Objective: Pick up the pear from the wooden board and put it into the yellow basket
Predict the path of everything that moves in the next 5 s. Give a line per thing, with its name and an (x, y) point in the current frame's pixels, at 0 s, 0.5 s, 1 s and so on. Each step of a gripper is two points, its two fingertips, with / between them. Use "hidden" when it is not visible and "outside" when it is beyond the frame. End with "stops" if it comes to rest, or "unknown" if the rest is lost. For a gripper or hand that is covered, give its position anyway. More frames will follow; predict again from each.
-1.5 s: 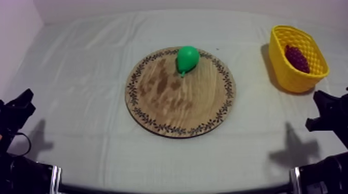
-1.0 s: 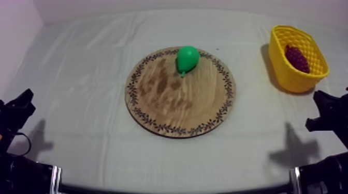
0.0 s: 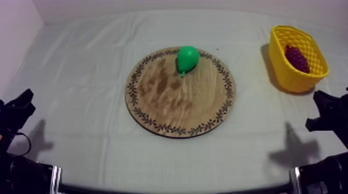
robot's right gripper: (318, 96)/(319, 96) (318, 96)/(319, 96) (318, 96)/(319, 96) (318, 96)/(319, 96) (318, 96)/(319, 96) (319, 95)/(319, 94) (324, 66)/(324, 66) (292, 20)/(292, 19) outside outside (195, 5)/(196, 5)

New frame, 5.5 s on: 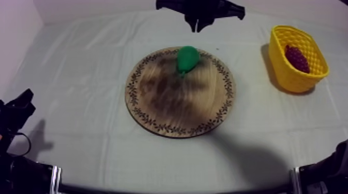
green toy pear: (188, 60) (188, 60) (188, 60) (188, 60) (188, 60) (187, 57) (206, 49) (251, 40) (295, 31) (308, 38) (299, 55)
robot's right gripper: (197, 27)/(198, 27) (176, 30)/(212, 23) (172, 40)/(211, 33) (172, 50)/(206, 43) (173, 57)/(205, 51) (176, 58)/(198, 53) (185, 40)/(208, 35) (232, 13)/(256, 9) (289, 10)/(311, 8) (293, 43)/(315, 42) (286, 39)/(315, 38)

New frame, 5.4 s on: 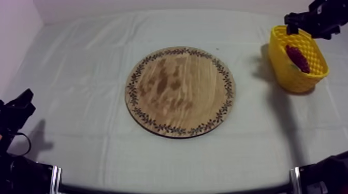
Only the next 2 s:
robot's right gripper: (287, 35)/(314, 33) (307, 53)/(324, 52) (316, 91)/(322, 90) (317, 98)/(317, 97) (317, 98)/(317, 97)

